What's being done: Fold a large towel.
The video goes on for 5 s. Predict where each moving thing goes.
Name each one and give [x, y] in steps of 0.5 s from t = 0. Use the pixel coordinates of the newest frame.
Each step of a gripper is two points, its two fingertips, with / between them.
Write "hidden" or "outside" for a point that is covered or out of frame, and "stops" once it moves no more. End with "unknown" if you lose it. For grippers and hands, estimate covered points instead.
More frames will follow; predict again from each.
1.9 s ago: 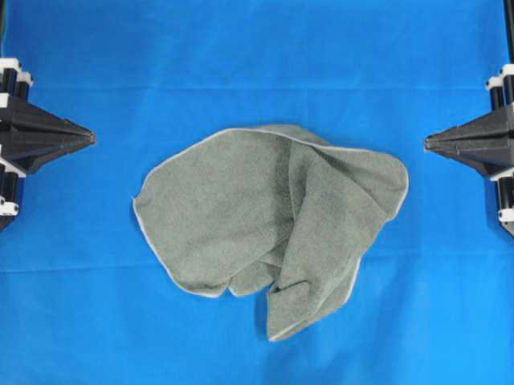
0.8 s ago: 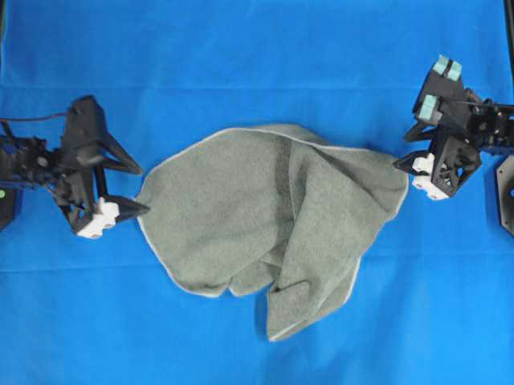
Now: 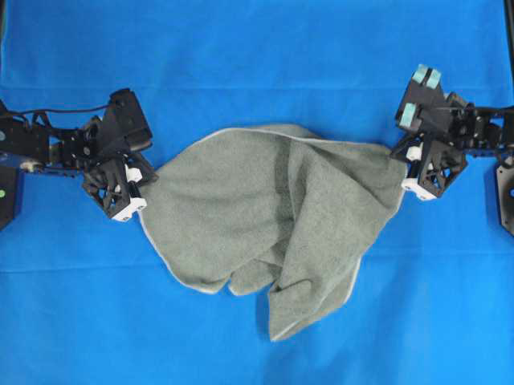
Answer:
grey-green towel: [275, 215] [282, 198] [290, 176] [296, 109] [279, 57] [272, 58] [282, 126] [281, 138] [285, 91] [283, 105] [283, 116]
robot's left gripper: [150, 179]/[152, 184] [156, 157]/[158, 163] [153, 132]/[155, 138] outside outside [42, 57]/[44, 67] [2, 112]/[3, 124] outside outside [134, 3]/[137, 10] [148, 114]/[150, 120]
robot's right gripper: [390, 162]/[395, 149] [406, 134]/[412, 120] [445, 99]/[450, 82] outside outside outside outside outside outside outside [428, 113]/[437, 103]

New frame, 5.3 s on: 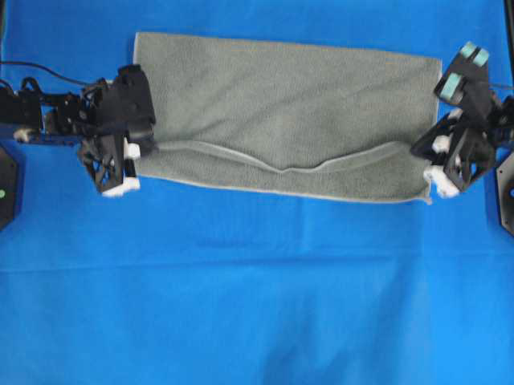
grey-green towel: [285, 119] [283, 124] [282, 127] [281, 127] [281, 126] [280, 125] [280, 117] [293, 119] [292, 139] [289, 159] [349, 157]
robot's left gripper: [157, 149]/[158, 155] [149, 154]/[151, 165] [157, 123]/[162, 173] [157, 47]/[170, 93] [165, 20]/[176, 65] [173, 40]/[175, 53] [164, 38]/[165, 45] [160, 68]/[160, 76] [177, 165]/[177, 174] [271, 279]/[269, 290] [372, 307]/[371, 317]
robot's right gripper: [409, 159]/[415, 147] [416, 199]/[420, 183] [417, 192]/[428, 147] [410, 108]/[438, 73] [404, 95]/[432, 63] [410, 87]/[419, 76] [419, 66]/[429, 53] [435, 84]/[444, 68] outside outside outside

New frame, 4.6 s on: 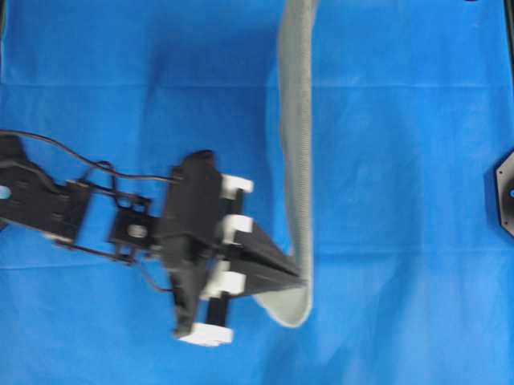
grey-green towel: [296, 159] [369, 156] [413, 157] [350, 173] [306, 184] [289, 185] [289, 185] [289, 185] [289, 185] [289, 175] [290, 151]
robot's left gripper: [303, 289]/[301, 300] [398, 315]/[397, 325] [422, 326]/[421, 335] [278, 313]/[278, 321] [257, 277]/[257, 310] [215, 237]/[216, 291] [195, 83]/[211, 129] [215, 40]/[236, 81] [228, 35]/[245, 62] [242, 29]/[245, 34] outside
robot's right gripper: outside outside outside [279, 15]/[288, 0] [262, 35]/outside [291, 25]/outside [341, 49]/[367, 5] [339, 52]/[365, 17] [332, 51]/[356, 20] [341, 36]/[350, 25] outside

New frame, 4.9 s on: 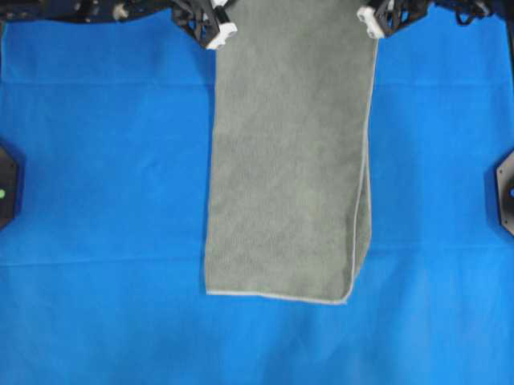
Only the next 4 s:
grey-green towel: [290, 144] [288, 180] [286, 209] [284, 220] stops
robot's left gripper: outside [225, 72]/[227, 79] [216, 214]/[215, 221] [216, 258]/[215, 266] [216, 270]/[204, 313] [178, 247]/[159, 299] [86, 147]/[73, 202] [63, 135]/[56, 183] [64, 133]/[57, 182]
robot's right gripper: outside [369, 75]/[377, 58] [369, 207]/[372, 190] [355, 243]/[357, 226] [356, 291]/[355, 243] [396, 266]/[387, 203] [488, 174]/[486, 106] [462, 157]/[471, 102] [457, 161]/[466, 107]

